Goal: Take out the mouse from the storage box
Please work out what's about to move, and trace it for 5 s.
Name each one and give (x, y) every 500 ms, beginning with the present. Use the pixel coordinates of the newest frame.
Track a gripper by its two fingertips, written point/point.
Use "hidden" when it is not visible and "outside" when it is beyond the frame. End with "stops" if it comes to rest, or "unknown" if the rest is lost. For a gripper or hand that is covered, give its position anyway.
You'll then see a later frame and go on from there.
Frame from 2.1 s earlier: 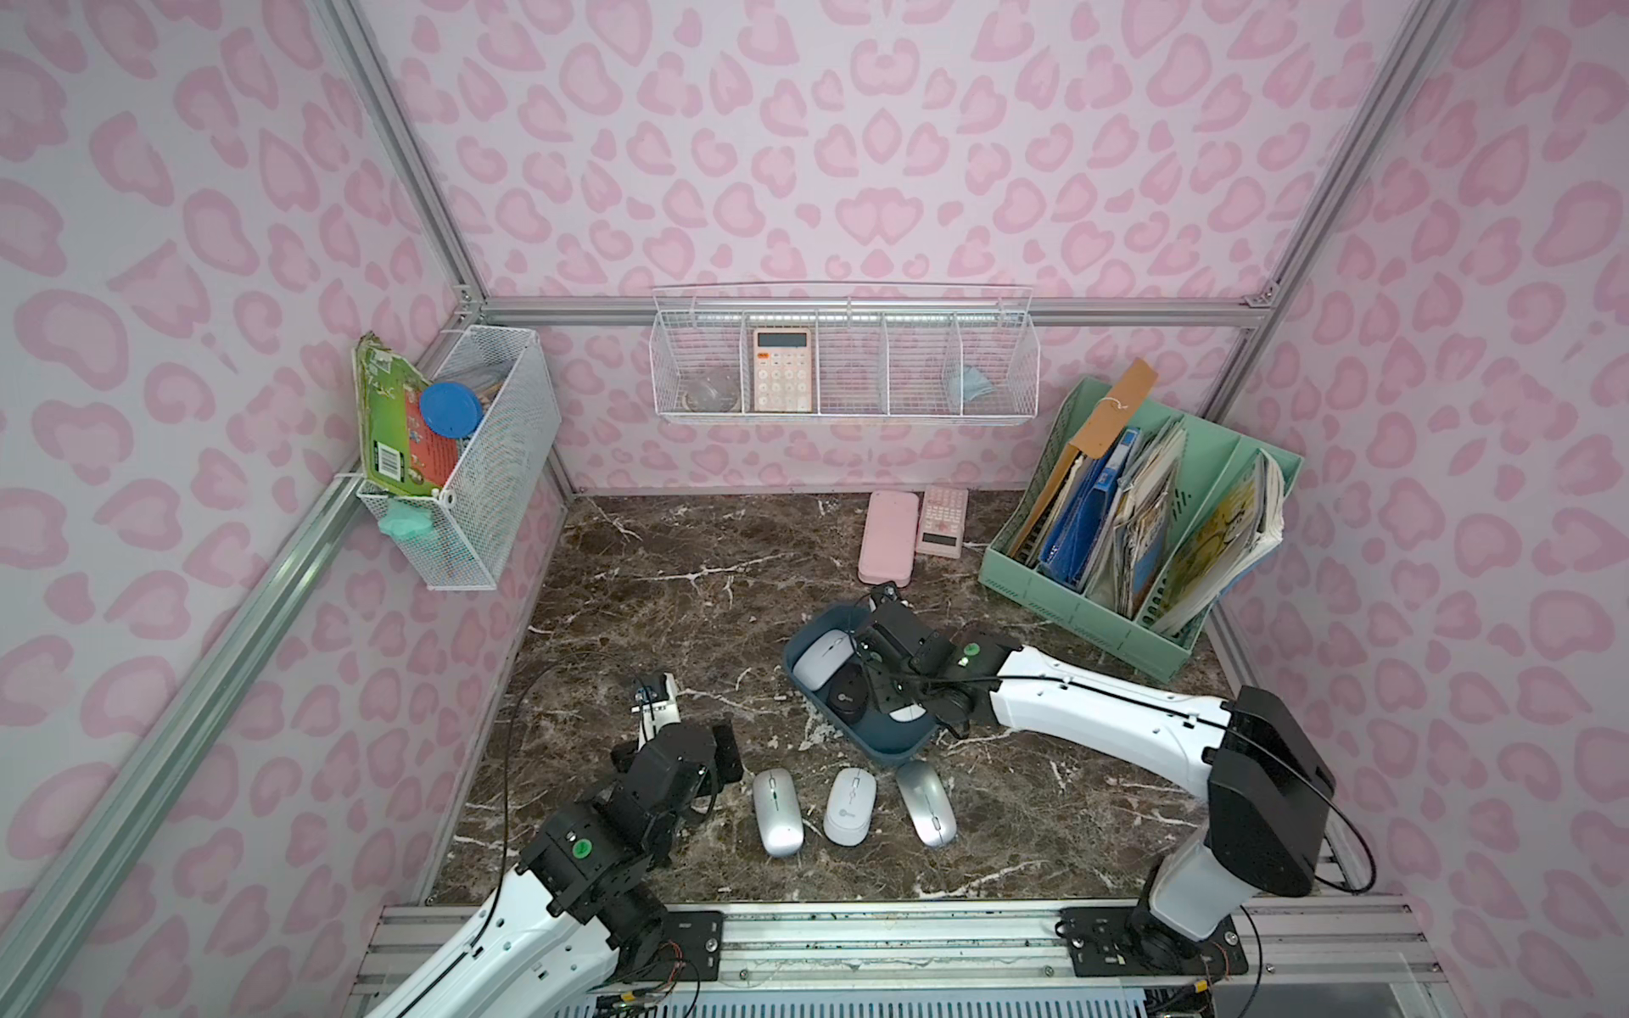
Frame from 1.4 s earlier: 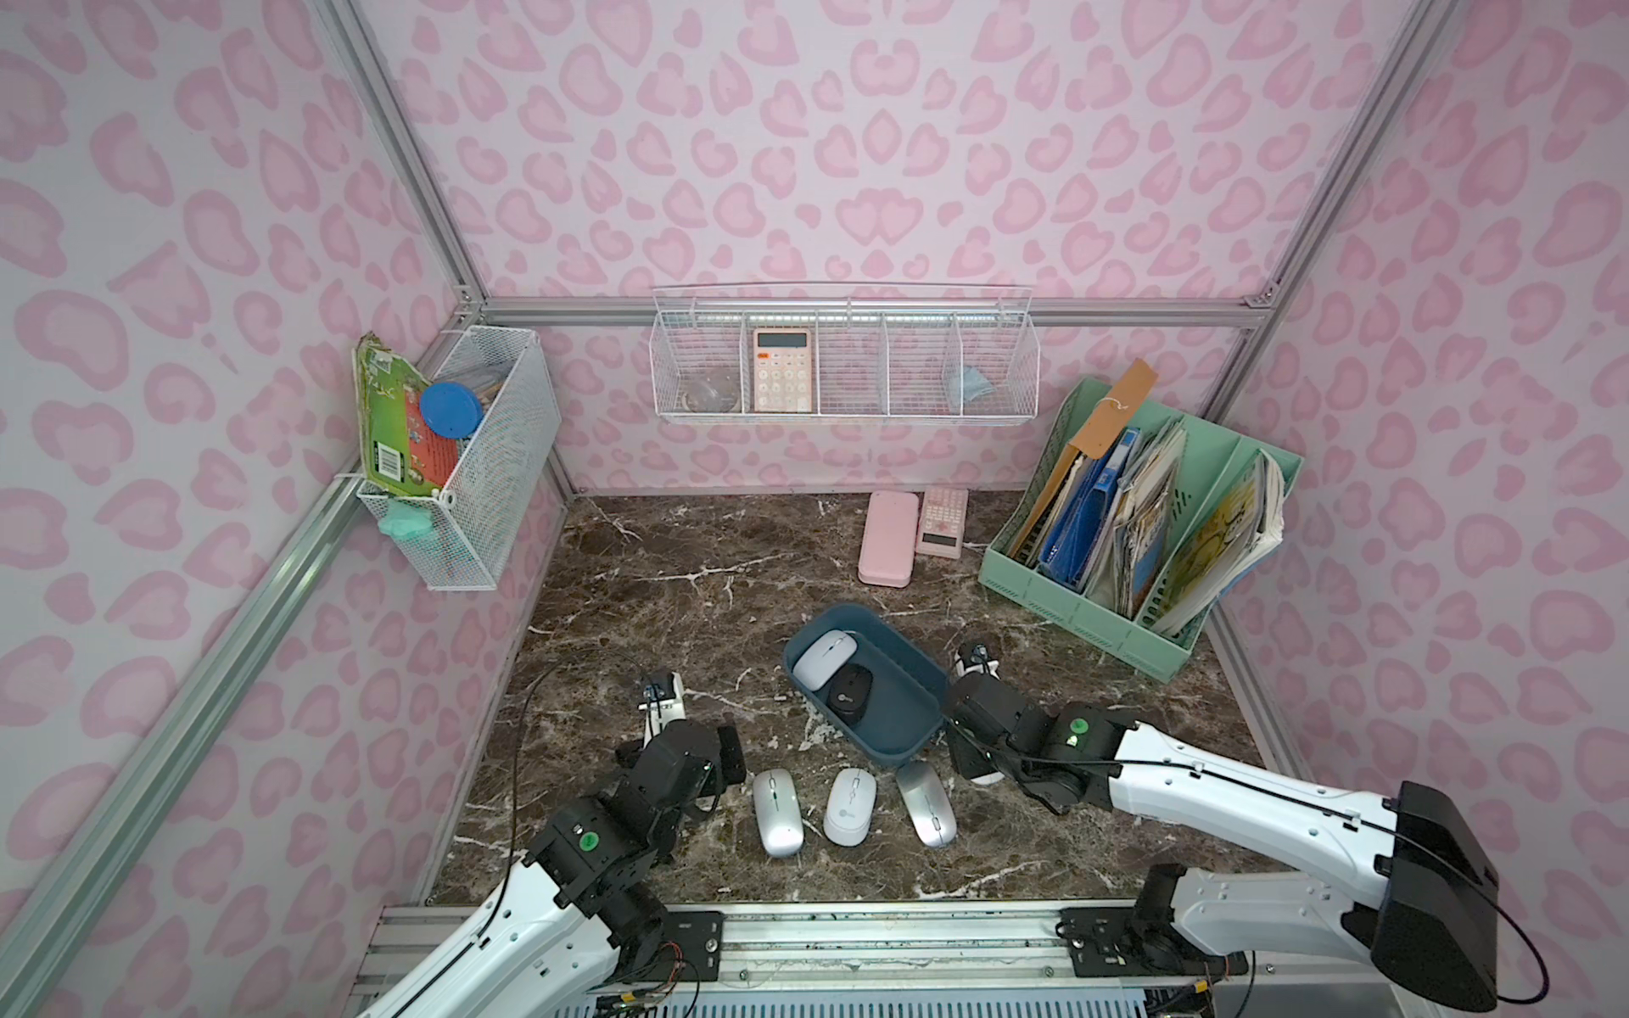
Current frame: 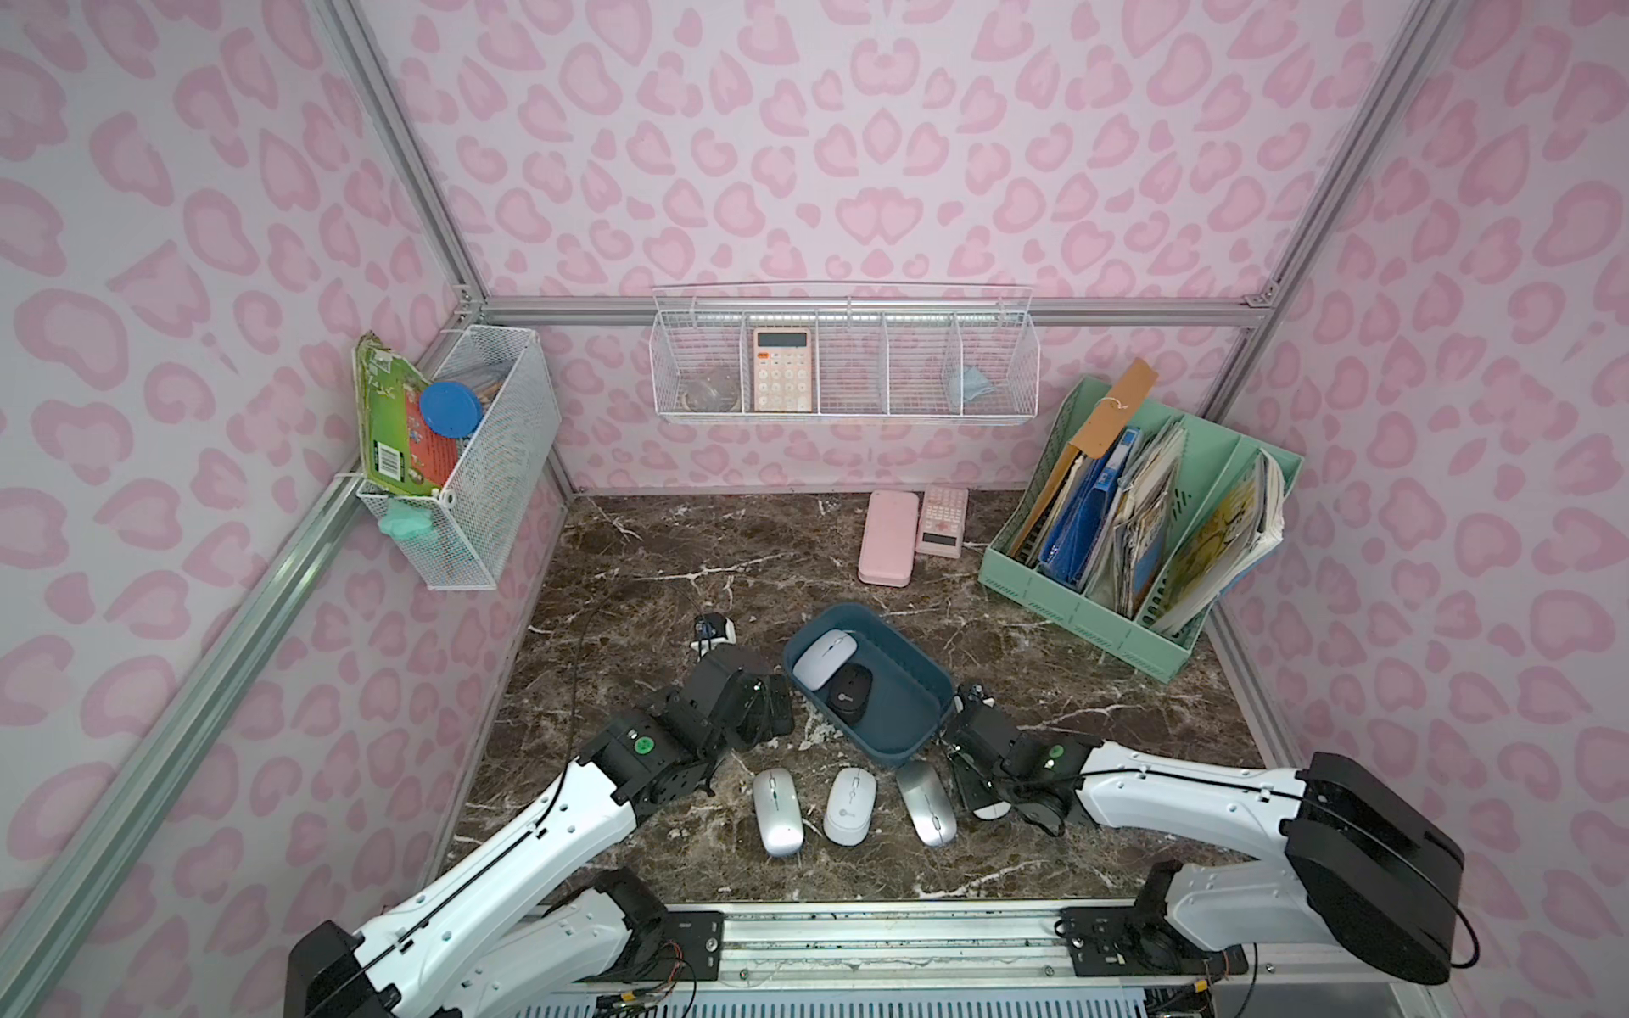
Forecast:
robot's left gripper: (714, 699)/(784, 689) (732, 676)/(803, 671) (779, 650)/(845, 652) (808, 644)/(867, 650) (822, 671)/(869, 678) (826, 693)/(871, 699) (841, 690)/(880, 694) (842, 691)/(881, 696) (842, 697)/(881, 703) (856, 685)/(895, 691) (852, 676)/(893, 682)
robot's right gripper: (952, 772)/(992, 759) (959, 742)/(1014, 727) (1012, 698)/(1069, 697) (1008, 710)/(1064, 709) stops

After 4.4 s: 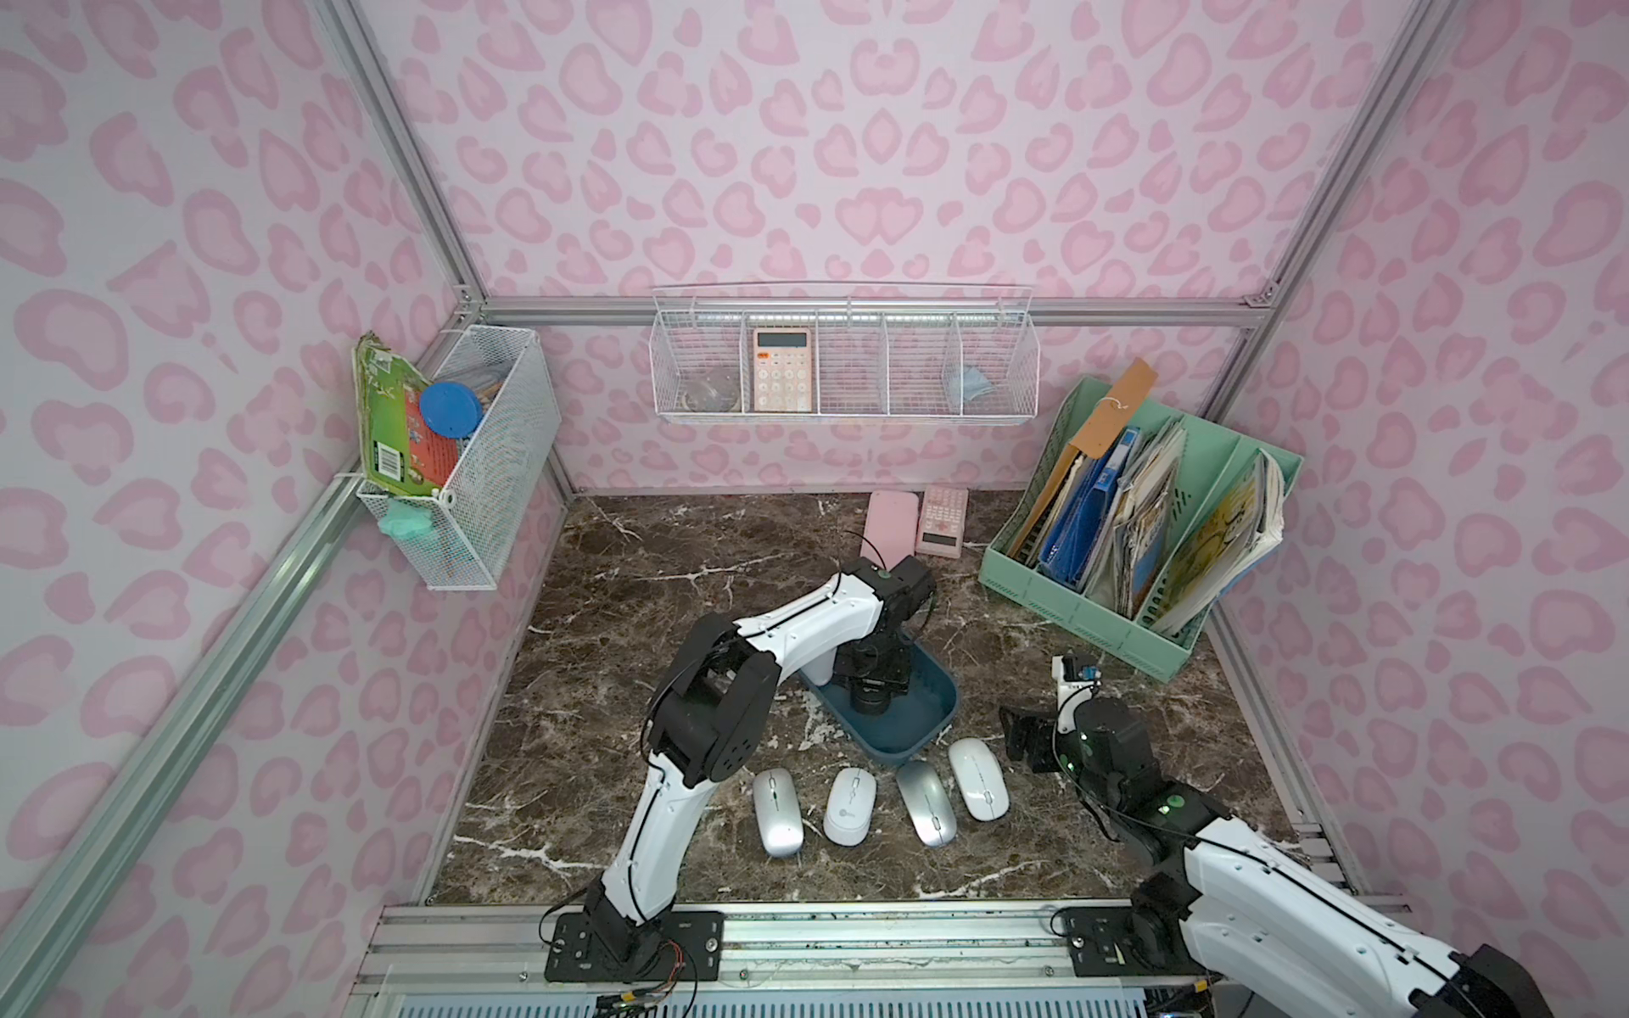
black computer mouse: (871, 682) (850, 683) (830, 684) (785, 705) (723, 738) (710, 755) stops
robot's left gripper: (854, 688)/(894, 694) (854, 676)/(895, 682) (825, 683)/(868, 687) (751, 711)/(795, 707) (701, 745)/(744, 730) (689, 768)/(730, 748) (701, 776)/(740, 755) (685, 760)/(740, 731) (657, 728)/(717, 701) stops
robot's right gripper: (1001, 710)/(1057, 708) (1001, 710)/(1056, 708) (999, 711)/(1055, 709) (991, 691)/(1045, 687) (970, 700)/(1024, 691) (955, 701)/(1010, 690) (946, 699)/(1001, 689) (928, 693)/(984, 680) (854, 660)/(911, 648) (809, 644)/(870, 642) (811, 649)/(871, 651)

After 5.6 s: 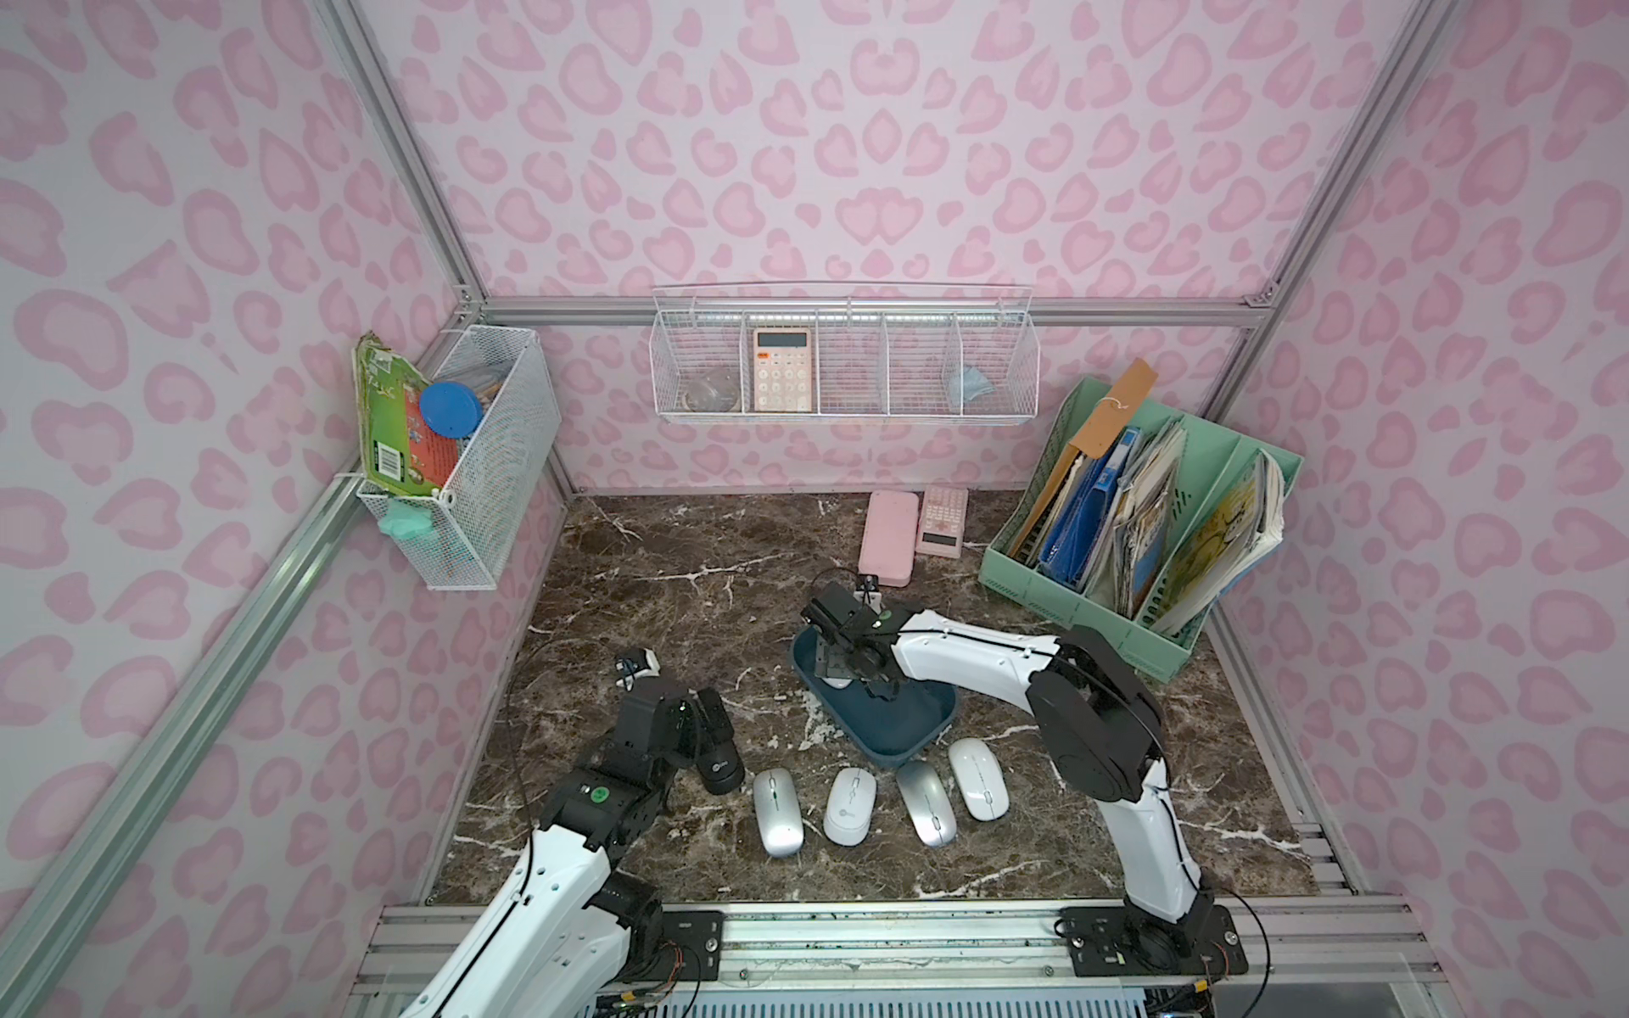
pale lavender-white computer mouse: (840, 662) (849, 663) (854, 667) (859, 669) (865, 669) hidden hidden hidden hidden hidden (1031, 741)
robot's right gripper: (831, 655)/(886, 658) (824, 656)/(879, 657) (839, 661)/(880, 661) (842, 663)/(880, 662) (845, 662)/(883, 661) (873, 660)/(912, 658) (947, 680)/(988, 680) (1002, 706)/(1045, 709) (1019, 727)/(1061, 731) stops

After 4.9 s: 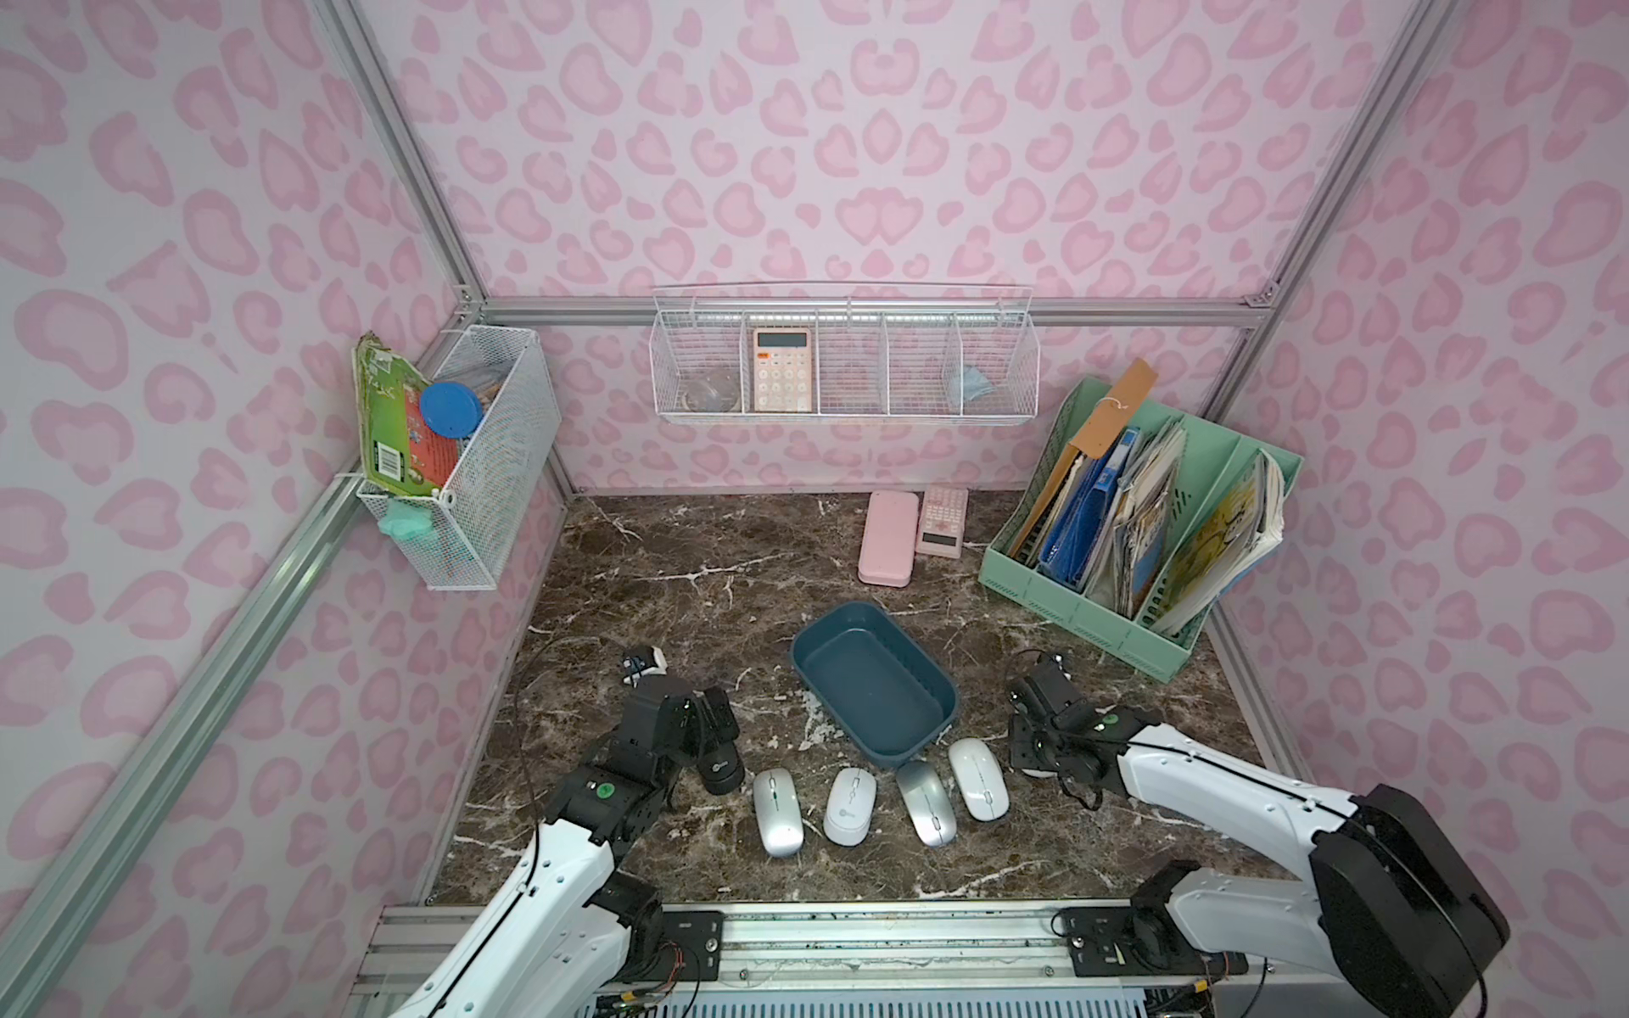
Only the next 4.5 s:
robot's left gripper: (662, 720)/(725, 696) (663, 721)/(726, 697) (663, 719)/(726, 695) (672, 718)/(734, 694) (677, 715)/(740, 692) (650, 654)/(715, 626) (575, 646)/(644, 616) (595, 657)/(657, 636) (609, 638)/(671, 622) (611, 638)/(672, 623)
robot's right gripper: (1014, 737)/(1054, 740) (1000, 734)/(1052, 737) (997, 720)/(1051, 723) (988, 692)/(1045, 689) (995, 689)/(1059, 684) (1036, 679)/(1100, 674) (1023, 663)/(1092, 658) (1032, 638)/(1106, 632) (1068, 618)/(1143, 625) (1088, 645)/(1160, 652)

